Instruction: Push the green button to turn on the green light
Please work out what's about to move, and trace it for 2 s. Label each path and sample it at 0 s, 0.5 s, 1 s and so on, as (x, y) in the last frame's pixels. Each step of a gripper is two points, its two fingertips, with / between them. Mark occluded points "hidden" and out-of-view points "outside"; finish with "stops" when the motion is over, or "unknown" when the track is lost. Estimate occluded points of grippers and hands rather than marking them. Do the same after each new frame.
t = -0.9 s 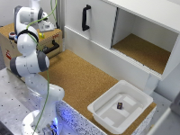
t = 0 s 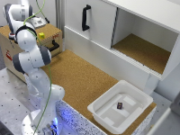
gripper: (30, 33)/(22, 36) (27, 34)/(23, 36) (26, 37)/(26, 37) (26, 35)/(26, 35) (30, 29)/(25, 31)

